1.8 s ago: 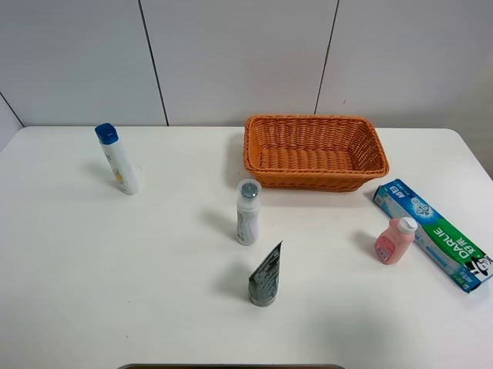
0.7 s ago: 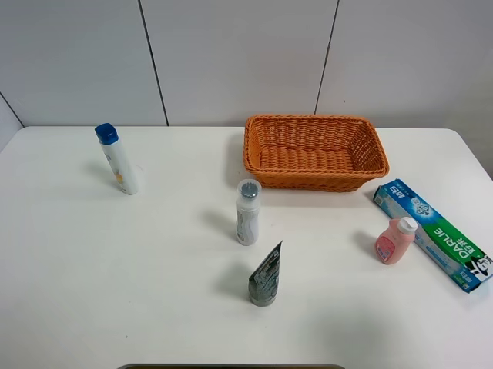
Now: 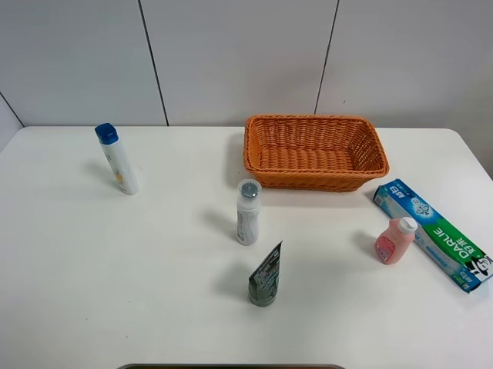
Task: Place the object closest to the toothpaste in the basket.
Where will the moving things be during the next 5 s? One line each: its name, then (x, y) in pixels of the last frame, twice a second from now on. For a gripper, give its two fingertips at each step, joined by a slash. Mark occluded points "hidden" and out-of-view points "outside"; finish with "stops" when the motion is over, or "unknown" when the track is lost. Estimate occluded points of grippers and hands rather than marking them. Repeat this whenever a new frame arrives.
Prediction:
pink bottle with white cap: (395, 241) (395, 241) (395, 241) (395, 241) (395, 241) (395, 241) (394, 241) (393, 241) (396, 210) (399, 178) (394, 146)
black robot gripper: outside (428, 208)/(483, 208) (402, 219)/(452, 219) (379, 231)/(424, 231) (372, 244)/(415, 243) (375, 248)/(411, 246) (379, 248)/(409, 245) (383, 248)/(407, 244) (385, 215)/(405, 210) (387, 182)/(402, 174) (382, 150)/(391, 141)

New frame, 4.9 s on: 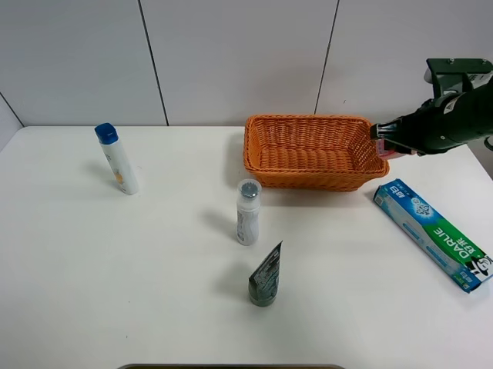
pink bottle with white cap: (398, 146) (377, 147) (367, 148) (363, 158) (353, 162) (343, 163) stops
black robot gripper: (384, 149)/(394, 141) (369, 154)/(374, 142) (360, 159)/(363, 143) (356, 162)/(359, 139) (360, 156)/(363, 130) (365, 148)/(369, 119) outside outside outside outside outside

